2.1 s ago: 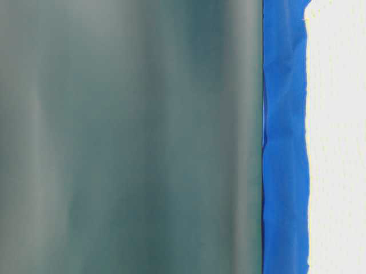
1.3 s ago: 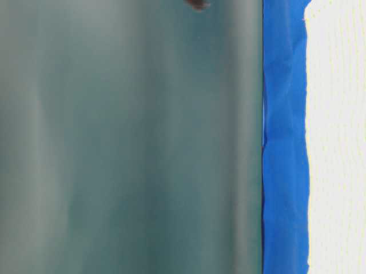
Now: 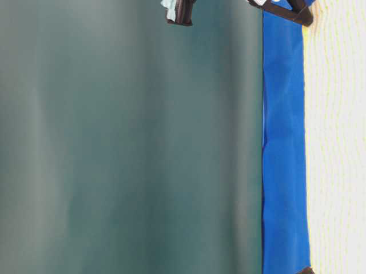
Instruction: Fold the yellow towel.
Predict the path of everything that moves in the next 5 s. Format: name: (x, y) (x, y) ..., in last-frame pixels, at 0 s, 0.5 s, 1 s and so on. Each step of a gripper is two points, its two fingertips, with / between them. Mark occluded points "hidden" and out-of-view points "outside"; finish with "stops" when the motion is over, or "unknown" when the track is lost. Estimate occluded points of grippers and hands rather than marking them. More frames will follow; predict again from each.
yellow checked towel: (336, 136) (332, 137) (323, 137) (323, 138) (338, 137) (357, 137) stops
right gripper: (309, 24)/(312, 20) (297, 24)/(300, 20) (279, 21)/(283, 17) (283, 17)/(287, 12) outside outside outside outside outside outside outside
left gripper: (308, 268)/(313, 271) (293, 266)/(298, 270) (267, 265)/(272, 269) (264, 268)/(270, 271) outside outside outside outside outside outside outside

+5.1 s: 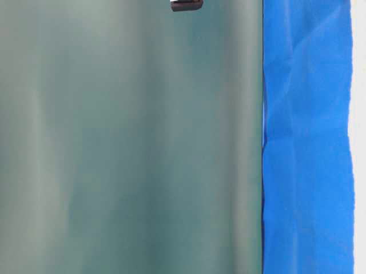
yellow checked towel: (359, 136) (356, 130) (333, 127) (298, 137) (297, 145) (278, 153) (275, 104) (275, 44) (281, 31) (316, 70) (323, 107)
right gripper: outside outside outside outside (220, 22)/(224, 17) (200, 63)/(204, 59) (192, 86)/(195, 83) (194, 83)/(197, 80) (210, 75)/(214, 72) (232, 107)/(236, 103) (242, 135)/(246, 131)
left gripper: outside outside outside outside outside outside (235, 102)/(245, 108) (243, 4)/(254, 8) (255, 0)/(266, 0) (316, 53)/(327, 57) (352, 102)/(365, 108)

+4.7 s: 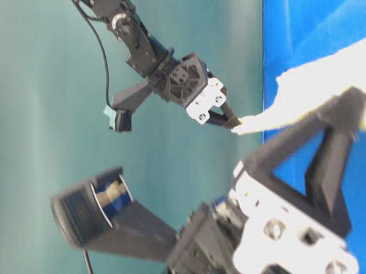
yellow checked towel: (323, 97) (323, 113) (325, 123) (326, 124) (326, 124) (326, 124) (326, 124) (326, 124) (326, 124) (320, 124) (318, 124)
right gripper: (236, 127)/(240, 123) (246, 141)/(250, 136) (226, 150)/(230, 146) (191, 108)/(198, 105) (187, 66)/(199, 61) (217, 76)/(226, 71) (266, 93)/(271, 89) (285, 100)/(286, 91) (287, 98)/(289, 93) (272, 99)/(276, 95) (267, 98)/(271, 94)
left gripper: (353, 90)/(364, 98) (351, 111)/(365, 116) (279, 145)/(295, 155) (197, 188)/(208, 199) (176, 204)/(185, 209) (213, 182)/(221, 185) (257, 160)/(264, 161) (285, 155)/(290, 158) (283, 157)/(287, 160) (272, 160)/(276, 163) (268, 162)/(273, 166)

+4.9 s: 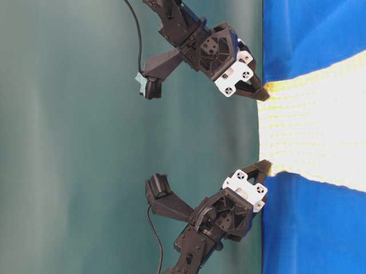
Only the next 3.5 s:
yellow checked towel: (317, 124) (321, 124) (334, 126) (343, 124) (346, 119) stops
right gripper: (264, 100)/(268, 95) (275, 92)/(280, 87) (313, 81)/(319, 75) (349, 67)/(353, 60) (365, 54)/(365, 45) (365, 50)/(365, 39) (354, 49)/(364, 24) (220, 7)/(230, 2)
left gripper: (265, 162)/(270, 164) (278, 166)/(284, 170) (321, 177)/(329, 182) (356, 182)/(361, 189) (365, 178)/(365, 185) (365, 184)/(365, 194) (356, 201)/(364, 217) (248, 264)/(256, 270)

